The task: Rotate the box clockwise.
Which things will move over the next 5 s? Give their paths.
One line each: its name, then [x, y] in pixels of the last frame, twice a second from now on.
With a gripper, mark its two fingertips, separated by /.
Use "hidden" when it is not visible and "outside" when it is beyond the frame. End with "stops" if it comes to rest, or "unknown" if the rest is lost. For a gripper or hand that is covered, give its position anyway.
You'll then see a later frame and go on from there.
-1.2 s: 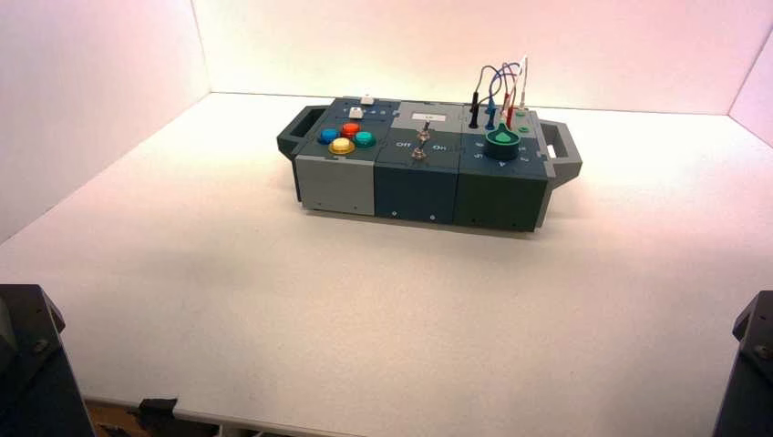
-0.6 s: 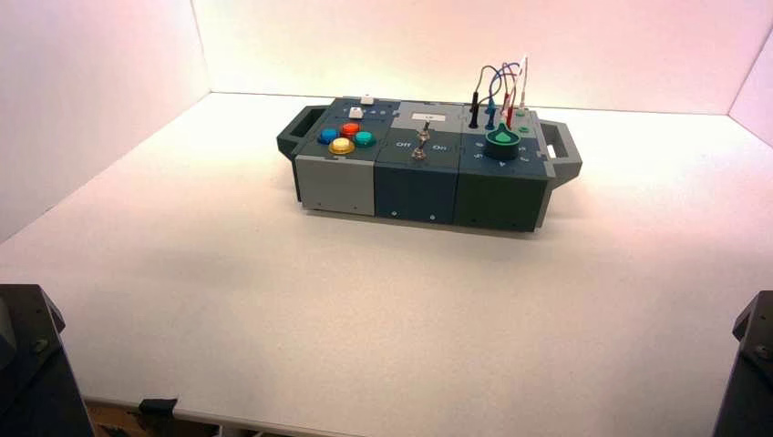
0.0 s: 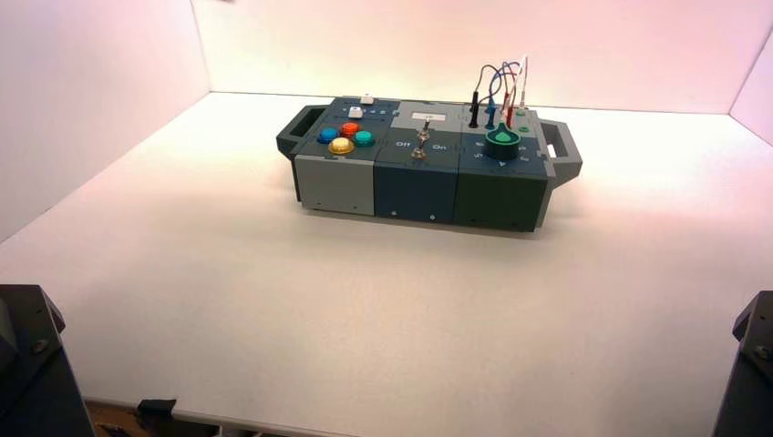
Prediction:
robot's left gripper: outside [284, 104]/[285, 104] [315, 156]/[315, 156] [337, 189]/[338, 189] [344, 193]/[344, 193] [340, 188]/[341, 188] [343, 184]/[343, 184] [348, 183]/[348, 183] [335, 178]/[335, 178] [318, 158]/[318, 158] [323, 150]/[324, 151]
robot's right gripper: outside outside [523, 60]/[523, 60] [512, 79]/[512, 79] [505, 106]/[506, 106] [504, 109]/[504, 109] [504, 109]/[505, 109] [510, 115]/[510, 115] [520, 127]/[520, 127] [532, 140]/[533, 140] [538, 145]/[538, 145]

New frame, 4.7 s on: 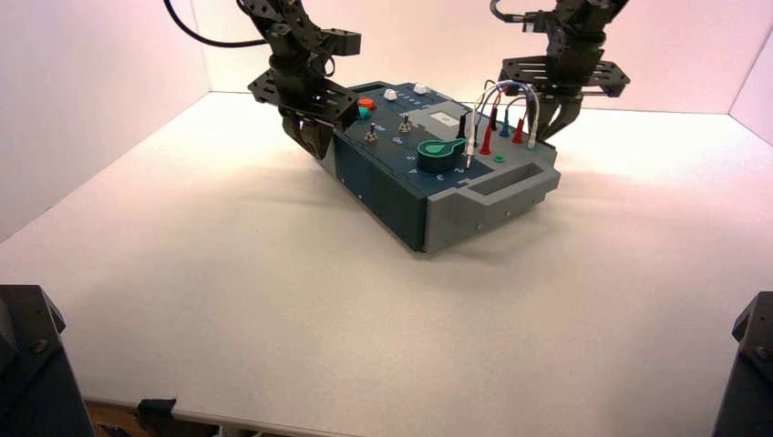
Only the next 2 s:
robot's left gripper: [320, 155]/[320, 155] [326, 149]/[326, 150] [317, 141]/[318, 141] [272, 85]/[272, 85] [239, 29]/[239, 29]
robot's right gripper: [535, 142]/[535, 142] [541, 145]/[541, 145] [548, 150]/[548, 150] [556, 84]/[556, 84] [577, 53]/[578, 53]

